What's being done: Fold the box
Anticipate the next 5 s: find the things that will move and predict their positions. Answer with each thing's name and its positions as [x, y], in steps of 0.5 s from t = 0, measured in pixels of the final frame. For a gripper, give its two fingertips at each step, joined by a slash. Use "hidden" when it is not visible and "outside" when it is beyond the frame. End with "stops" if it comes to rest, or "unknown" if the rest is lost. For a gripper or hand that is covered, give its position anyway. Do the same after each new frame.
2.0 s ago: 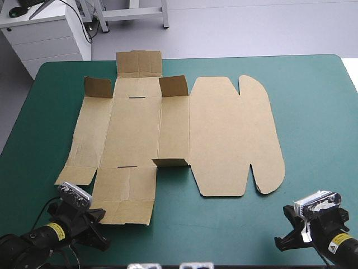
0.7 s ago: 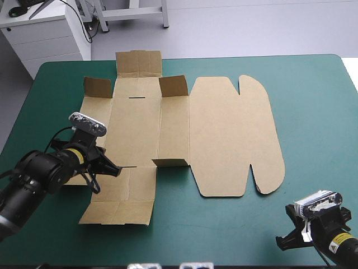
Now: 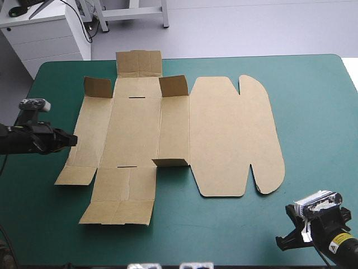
brown cardboard box: [171, 136] [171, 136] [171, 136] [171, 136] [171, 136] [171, 136] [175, 135] [178, 135] [178, 137] stops
left gripper: [77, 138]/[76, 143] [48, 132]/[47, 136] [42, 137]/[41, 140] [58, 143]/[50, 151] [79, 141]/[70, 150] [85, 143]/[81, 148] [86, 144]/[84, 146] [91, 139]/[88, 142] [93, 137]/[89, 141] [95, 135]/[89, 140] [82, 143]/[65, 148]

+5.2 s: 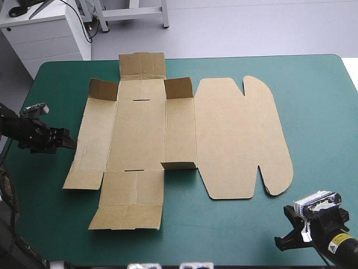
brown cardboard box: [177, 139] [177, 139] [177, 139] [177, 139] [180, 139] [185, 138] [189, 137] [197, 147] [206, 157] [207, 165] [200, 172]
left gripper: [77, 146]/[56, 151] [79, 150]/[61, 156] [88, 149]/[71, 157] [98, 147]/[82, 157] [105, 146]/[92, 155] [109, 145]/[101, 150] [114, 144]/[111, 146] [136, 129]/[133, 129] [159, 113]/[156, 112] [166, 108]/[165, 106] [160, 112]/[159, 110]
right gripper: [276, 242]/[285, 208] [276, 242]/[285, 208] [276, 242]/[285, 208] [276, 242]/[285, 208] [276, 242]/[285, 208] [276, 242]/[285, 208] [276, 242]/[285, 208] [276, 242]/[285, 208] [276, 242]/[285, 208] [277, 236]/[286, 202] [279, 226]/[289, 189]

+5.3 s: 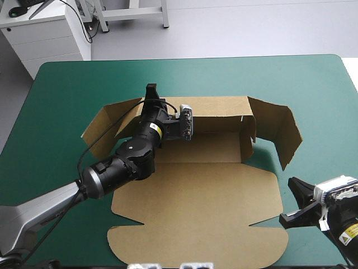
brown cardboard box: [196, 177] [196, 177] [196, 177] [195, 176] [194, 176] [192, 176] [190, 176] stops
right gripper: [281, 219]/[290, 180] [271, 169]/[284, 139] [253, 109]/[271, 93] [243, 84]/[262, 77] [238, 90]/[257, 90] [237, 99]/[255, 101] [237, 109]/[253, 110] [240, 125]/[253, 120] [243, 159]/[248, 139] [243, 165]/[238, 145] [235, 159]/[228, 140]

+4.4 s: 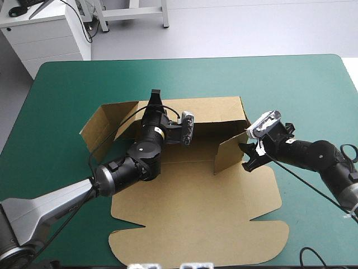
brown cardboard box: [189, 177] [189, 177] [189, 177] [189, 176] [192, 177] [200, 178] [200, 178] [200, 178] [203, 181] [205, 183] [209, 184]
left gripper: [157, 119]/[157, 116] [158, 119]/[158, 116] [158, 119]/[158, 117] [158, 120]/[158, 115] [166, 135]/[164, 110] [185, 167]/[178, 102] [181, 157]/[165, 88] [164, 130]/[122, 61] [131, 137]/[97, 83] [98, 144]/[72, 105] [75, 149]/[54, 121]
right gripper: [244, 166]/[239, 145] [236, 160]/[229, 141] [233, 154]/[231, 134] [232, 150]/[236, 130] [232, 147]/[237, 134] [232, 145]/[238, 141] [232, 145]/[238, 141] [232, 145]/[238, 141] [234, 146]/[239, 142] [235, 146]/[240, 142] [238, 142]/[243, 139]

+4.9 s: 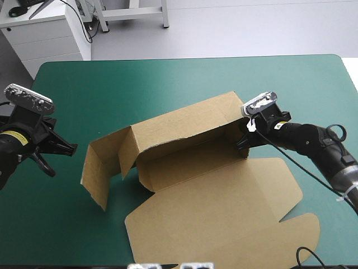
brown cardboard box: [206, 184] [216, 183] [220, 182] [218, 182] [218, 183] [218, 183] [219, 183] [223, 181] [228, 165] [233, 150] [235, 141]
left gripper: [75, 149]/[54, 121] [75, 149]/[55, 121] [76, 149]/[56, 121] [78, 149]/[58, 121] [78, 149]/[58, 121] [78, 149]/[58, 121] [79, 149]/[59, 122] [79, 149]/[58, 123] [78, 148]/[57, 124] [78, 147]/[56, 126] [89, 141]/[72, 126]
right gripper: [236, 146]/[241, 143] [243, 131]/[248, 129] [246, 120]/[251, 119] [244, 115]/[249, 113] [244, 115]/[249, 112] [246, 125]/[252, 122] [247, 136]/[253, 132] [254, 135]/[259, 131] [272, 121]/[278, 119] [291, 108]/[296, 106] [301, 100]/[307, 99]

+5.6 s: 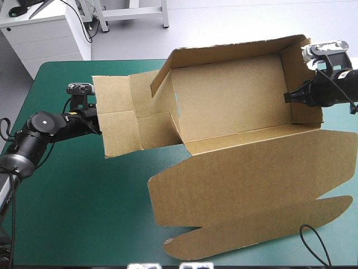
brown cardboard box: [233, 142] [238, 145] [242, 147] [244, 149] [239, 144] [232, 140] [222, 141] [220, 141] [215, 151] [209, 161] [206, 168]
left gripper: [121, 128]/[118, 121] [132, 121]/[131, 115] [144, 115]/[143, 109] [155, 109]/[155, 105] [163, 110]/[163, 106] [171, 111]/[171, 106] [168, 105]/[170, 100] [160, 111]/[165, 98] [159, 115]/[161, 106] [158, 119]/[157, 114] [158, 122]/[154, 120]
right gripper: [300, 100]/[306, 99] [296, 101]/[302, 100] [292, 102]/[298, 101] [288, 102]/[293, 101] [284, 100]/[290, 99] [277, 98]/[283, 97] [265, 99]/[270, 97] [261, 97]/[267, 96] [255, 105]/[261, 104] [249, 112]/[255, 111] [245, 117]/[250, 116]

